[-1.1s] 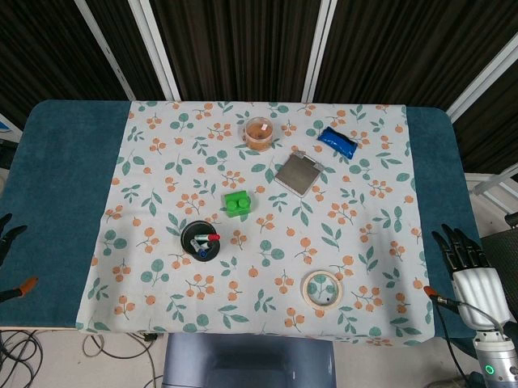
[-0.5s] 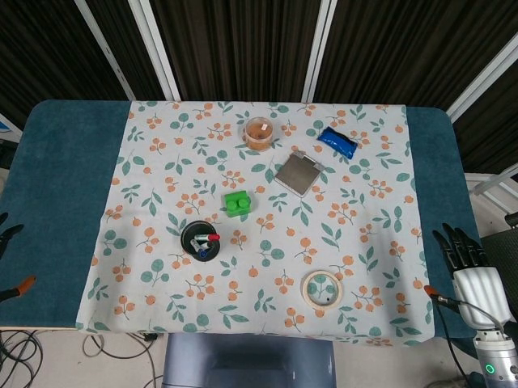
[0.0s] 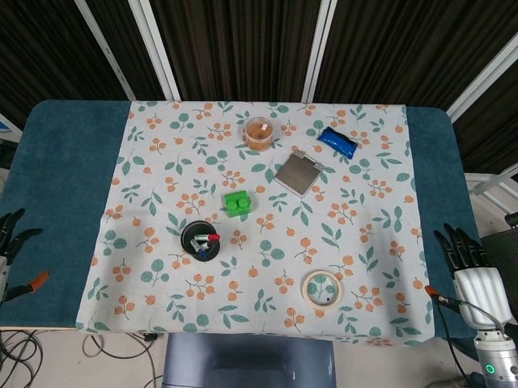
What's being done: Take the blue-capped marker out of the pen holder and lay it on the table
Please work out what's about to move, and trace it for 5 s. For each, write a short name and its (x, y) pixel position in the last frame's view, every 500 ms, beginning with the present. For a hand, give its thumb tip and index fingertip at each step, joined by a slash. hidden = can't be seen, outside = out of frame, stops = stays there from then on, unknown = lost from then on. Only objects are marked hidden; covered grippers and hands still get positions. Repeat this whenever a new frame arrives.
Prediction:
blue-capped white marker: (197, 247) (197, 247) (197, 247) (197, 247) (197, 247) (197, 247) (197, 247) (198, 247) (198, 247) (199, 246) (186, 235)
left robot hand: (48, 273)/(43, 230) (104, 250)/(112, 221) (156, 258)/(163, 236) (179, 260)/(184, 242) (193, 257)/(197, 242) (195, 255)/(200, 242) (199, 257)/(204, 245) (202, 258)/(206, 247) (202, 257)/(206, 248) (201, 257)/(205, 248) (185, 249)/(187, 240)

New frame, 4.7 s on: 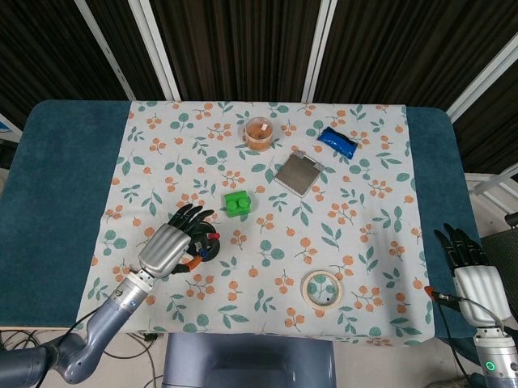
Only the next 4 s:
blue-capped white marker: (199, 246) (179, 230) (149, 223) (143, 219) (164, 220) (174, 237) (176, 248) stops
left robot hand: (201, 257)/(204, 247) (176, 244)/(179, 236) (144, 237)/(146, 229) (138, 229)/(140, 221) (159, 227)/(161, 219) (163, 236)/(168, 224) (136, 236)/(144, 216) (84, 253)/(87, 221) (64, 263)/(62, 228)

